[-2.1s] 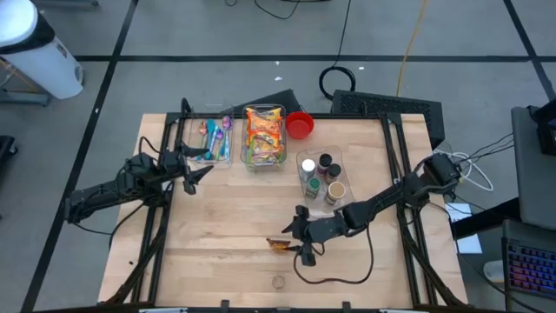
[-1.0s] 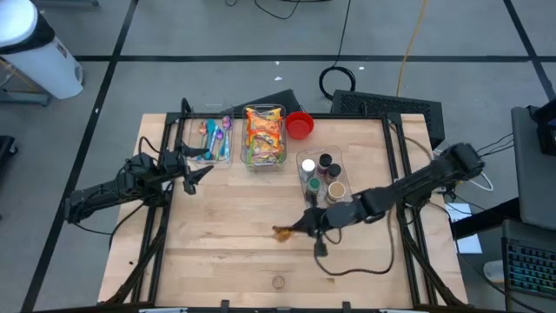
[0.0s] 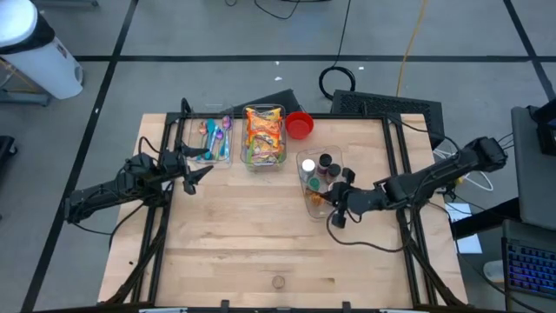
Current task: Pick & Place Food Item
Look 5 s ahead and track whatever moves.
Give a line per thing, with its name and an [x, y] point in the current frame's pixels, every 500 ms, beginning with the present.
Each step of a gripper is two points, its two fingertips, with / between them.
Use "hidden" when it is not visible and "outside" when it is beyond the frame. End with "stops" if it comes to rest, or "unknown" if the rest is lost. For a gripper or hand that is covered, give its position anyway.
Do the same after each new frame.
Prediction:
small clear glass jar: [278, 282] [278, 282] [278, 282] [278, 282] [278, 282] [278, 282] [278, 282] [278, 282] [278, 282] [288, 265] [297, 249]
green-lidded spice jar: [313, 186] [315, 183] [317, 179] stops
robot's right gripper: [320, 194]/[320, 194] [320, 186]/[320, 186] [318, 188]/[318, 188] [314, 190]/[316, 183] [309, 207]/[309, 193] [303, 263]/[298, 244] [285, 290]/[278, 270] [280, 290]/[274, 271] [279, 290]/[273, 273] [278, 288]/[274, 274] [281, 287]/[277, 277]

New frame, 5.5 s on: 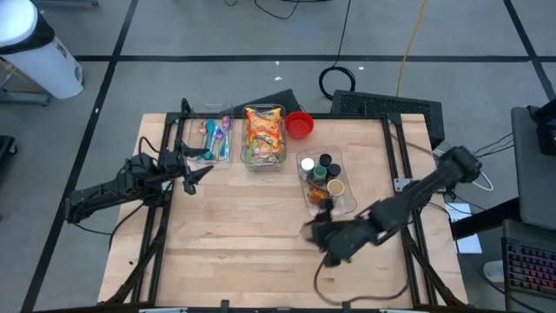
small clear glass jar: [307, 232] [329, 201] [329, 202] [328, 203] [328, 204] [328, 204] [329, 207] [331, 213] stops
tan-lidded jar: [334, 190] [334, 189] [333, 184] [328, 177] stops
robot's right gripper: [306, 238]/[305, 226] [328, 205]/[330, 196] [325, 207]/[327, 198] [325, 206]/[327, 194] [324, 205]/[325, 195] [325, 199]/[326, 188] [328, 197]/[329, 186] [340, 189]/[340, 185] [347, 195]/[347, 195] [346, 200]/[345, 200] [347, 201]/[347, 200]

